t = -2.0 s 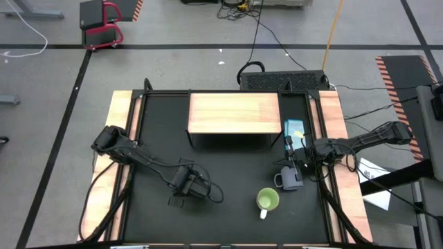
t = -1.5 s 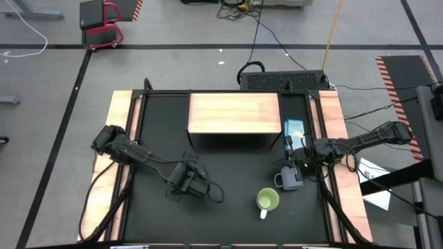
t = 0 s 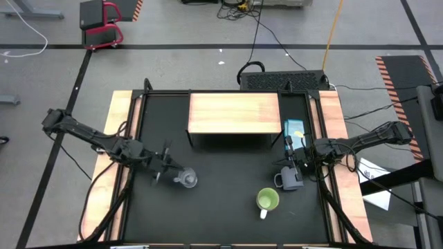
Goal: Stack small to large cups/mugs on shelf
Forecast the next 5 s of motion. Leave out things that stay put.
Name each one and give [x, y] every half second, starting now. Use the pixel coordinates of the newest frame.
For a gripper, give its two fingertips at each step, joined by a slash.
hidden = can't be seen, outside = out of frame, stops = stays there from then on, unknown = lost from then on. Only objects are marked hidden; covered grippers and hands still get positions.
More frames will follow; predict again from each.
left gripper: [182, 171]/[185, 168] [183, 164]/[185, 162] [183, 163]/[185, 162] [183, 162]/[185, 161] [185, 161]/[186, 160] [185, 160]/[186, 159] [185, 160]/[186, 158] [185, 159]/[186, 158] [185, 157]/[186, 155] [186, 151]/[186, 150] [187, 151]/[187, 150]
right gripper: [271, 163]/[271, 164] [271, 163]/[271, 164] [271, 163]/[271, 164] [271, 163]/[271, 164] [271, 163]/[271, 164] [269, 162]/[269, 163] [264, 159]/[264, 161] [260, 157]/[260, 158] [244, 163]/[244, 164] [224, 170]/[225, 171] [209, 174]/[211, 176]

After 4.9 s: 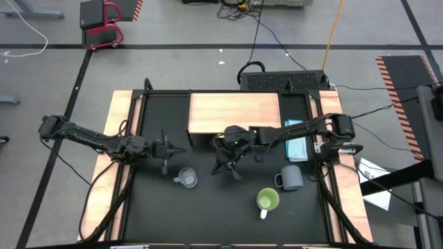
small clear plastic cup: [187, 178] [187, 178] [187, 178] [187, 178] [187, 178] [187, 178] [186, 177] [186, 177] [184, 175] [193, 174] [205, 178]
right gripper: [211, 174]/[213, 175] [201, 174]/[205, 178] [197, 174]/[202, 183] [193, 174]/[199, 183] [189, 178]/[197, 183] [189, 178]/[196, 183] [188, 178]/[194, 183] [188, 177]/[193, 183] [190, 175]/[192, 177] [199, 174]/[201, 176] [211, 177]/[213, 179]

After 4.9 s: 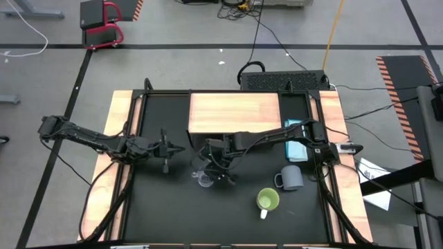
left gripper: [186, 149]/[186, 148] [186, 149]/[186, 148] [186, 149]/[186, 147] [186, 149]/[186, 147] [186, 149]/[186, 147] [186, 153]/[186, 151] [188, 162]/[188, 160] [201, 170]/[201, 168] [206, 169]/[208, 167] [204, 174]/[210, 171] [203, 173]/[210, 170]
right gripper: [210, 176]/[213, 178] [213, 178]/[215, 180] [214, 178]/[217, 181] [212, 178]/[218, 183] [211, 178]/[219, 183] [221, 174]/[227, 181] [244, 175]/[248, 177] [267, 175]/[270, 177] [273, 177]/[276, 178] stops

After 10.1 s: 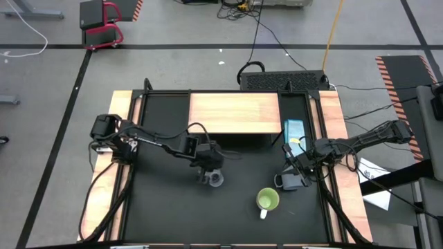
small clear plastic cup: [215, 178] [232, 165] [231, 121] [218, 113] [211, 113] [208, 117] stops
left gripper: [208, 174]/[211, 173] [226, 163]/[228, 161] [225, 120]/[228, 118] [213, 113]/[216, 111] [206, 113]/[209, 111] [203, 116]/[205, 114] stops

